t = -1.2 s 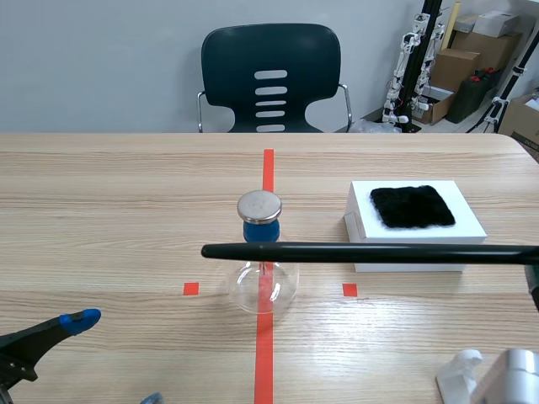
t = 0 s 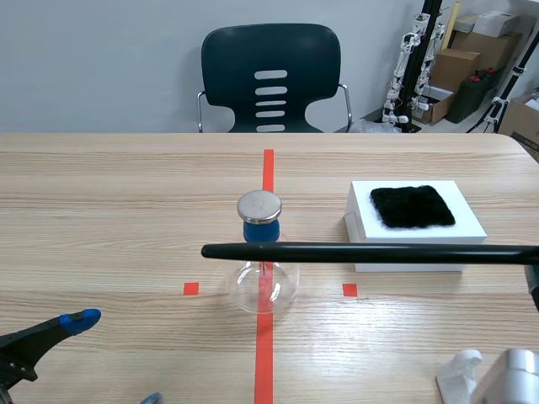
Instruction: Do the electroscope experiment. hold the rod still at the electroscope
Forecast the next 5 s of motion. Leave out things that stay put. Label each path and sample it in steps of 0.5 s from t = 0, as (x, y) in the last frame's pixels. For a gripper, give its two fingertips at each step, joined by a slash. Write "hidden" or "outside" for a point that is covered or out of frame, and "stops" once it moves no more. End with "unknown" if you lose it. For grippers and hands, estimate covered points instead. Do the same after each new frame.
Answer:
black rod: (381, 253) (389, 247) (455, 215) (505, 112) (497, 17) (454, 48) (411, 79) (388, 100) (377, 113) (366, 127) (360, 136)
robot's right gripper: outside outside outside outside outside outside (509, 24)/(512, 10) (471, 72)/(472, 60) (460, 86)/(460, 75) (451, 94)/(451, 83) (444, 102)/(444, 91)

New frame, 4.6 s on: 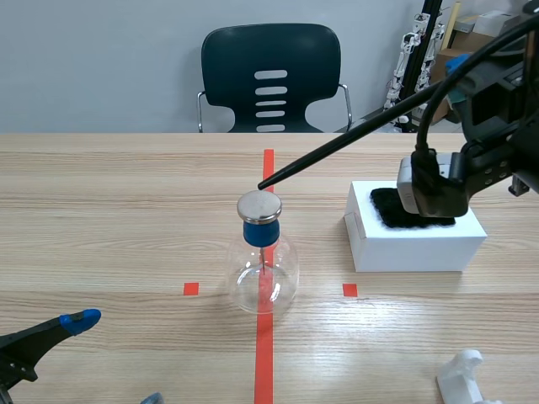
robot's right gripper: (450, 93)/(449, 82) (444, 102)/(444, 91) stops

